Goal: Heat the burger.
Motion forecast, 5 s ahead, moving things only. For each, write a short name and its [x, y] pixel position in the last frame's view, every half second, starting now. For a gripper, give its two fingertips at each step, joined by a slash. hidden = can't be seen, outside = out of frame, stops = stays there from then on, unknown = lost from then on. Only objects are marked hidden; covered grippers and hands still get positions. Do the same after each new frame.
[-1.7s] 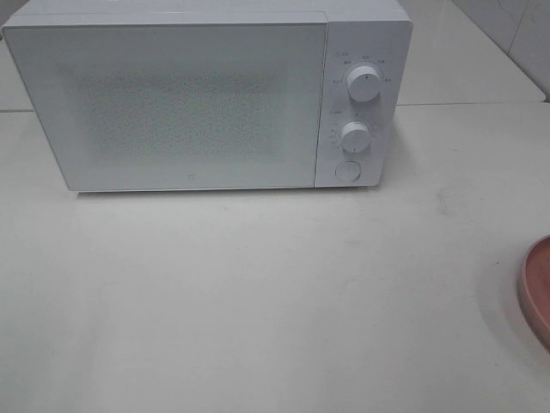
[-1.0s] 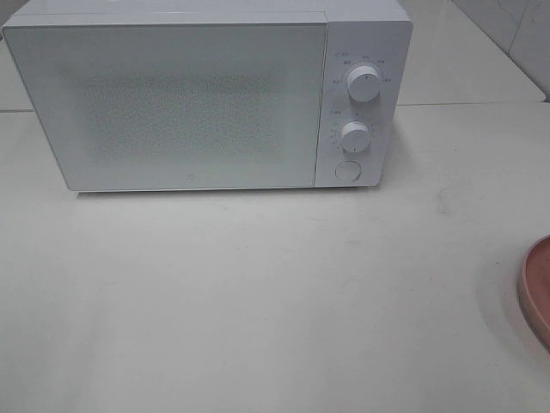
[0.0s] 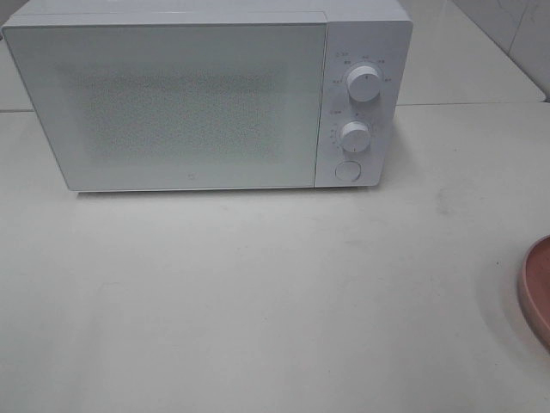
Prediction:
black robot gripper: outside outside [522, 112]/[531, 112] [484, 101]/[494, 101] [445, 98]/[455, 98] [415, 120]/[424, 121] [390, 151]/[398, 152] [384, 157]/[392, 158] [391, 147]/[397, 151] [403, 157]/[405, 165] [393, 188]/[395, 196]

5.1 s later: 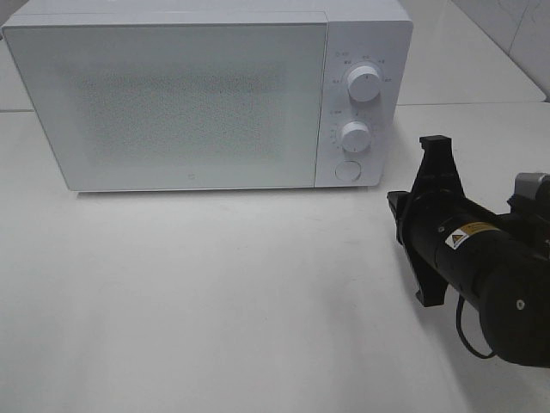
white microwave door: [175, 105] [175, 105] [175, 105] [175, 105] [175, 105] [175, 109] [165, 133] [128, 173] [106, 189] stops
black robot gripper: [391, 194]/[393, 202] [369, 194]/[370, 202] [357, 183]/[358, 191] [347, 173]/[348, 179] [344, 166]/[346, 173] [342, 165]/[344, 172] [342, 164]/[344, 171] [342, 164]/[344, 171] [342, 164]/[344, 171] [347, 159]/[348, 166] [340, 171]/[342, 177]

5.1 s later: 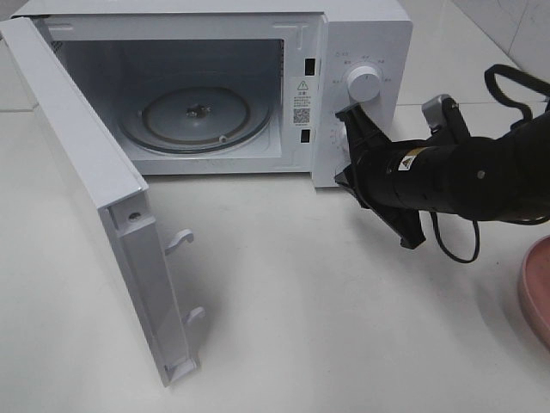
black robot gripper: [338, 175]/[339, 181] [357, 215]/[361, 223] [412, 271]/[420, 278] [468, 326]/[480, 334] [499, 313]/[515, 318] [505, 336]/[535, 314] [496, 350]/[539, 305] [513, 346]/[540, 314] [534, 343]/[546, 325] [548, 332]/[548, 319] [548, 315]/[548, 304]

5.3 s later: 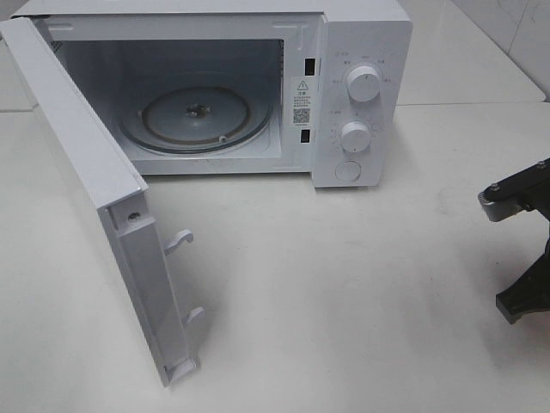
pink plate: hidden [546, 262] [509, 242] [450, 232] [390, 227] [359, 219] [327, 212] [304, 188] [287, 168] [253, 160] [226, 152]
burger: hidden hidden [510, 203] [436, 199] [370, 201] [332, 195] [295, 188] [275, 163] [262, 140] [230, 136] [203, 131]
black robot gripper: [548, 305]/[548, 294] [547, 301]/[548, 286] [514, 282]/[518, 264] [472, 266]/[475, 248] [431, 253]/[433, 235] [405, 240]/[407, 222] [379, 226]/[381, 209] [362, 195]/[364, 178] [352, 170]/[353, 154] [314, 162]/[316, 147] [283, 152]/[285, 138]

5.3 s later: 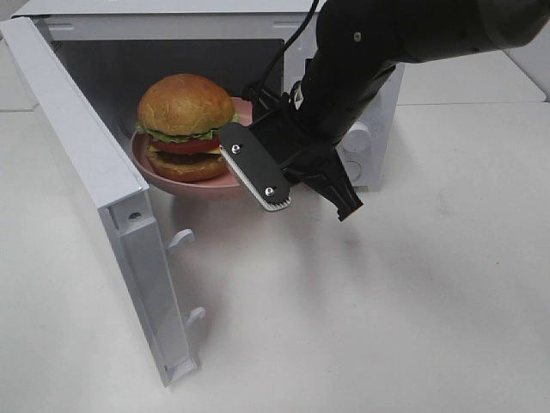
pink plate: [210, 146] [196, 123] [198, 117] [202, 112] [203, 109] [199, 106] stops
burger: [187, 128] [177, 97] [179, 92] [183, 89] [183, 88] [177, 85] stops
black robot gripper: [265, 146]/[266, 132] [245, 128]/[246, 115] [236, 129]/[238, 116] [230, 127]/[232, 115] [226, 126]/[229, 113] [223, 130]/[228, 109] [236, 146]/[238, 105] [249, 162]/[248, 101] [266, 173]/[264, 97] [309, 171]/[311, 94] [365, 169]/[385, 98]

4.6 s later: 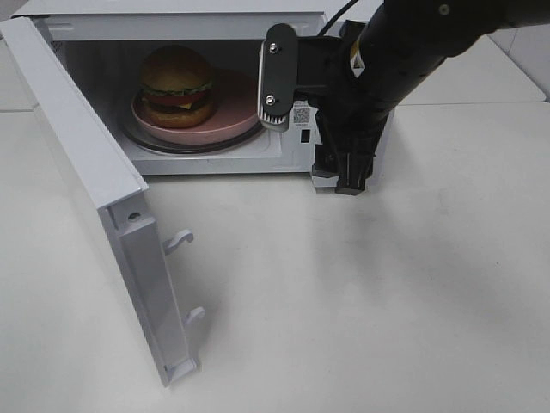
black robot gripper: [319, 170]/[321, 93] [376, 169]/[400, 100] [469, 162]/[516, 96] outside outside outside outside outside outside outside outside

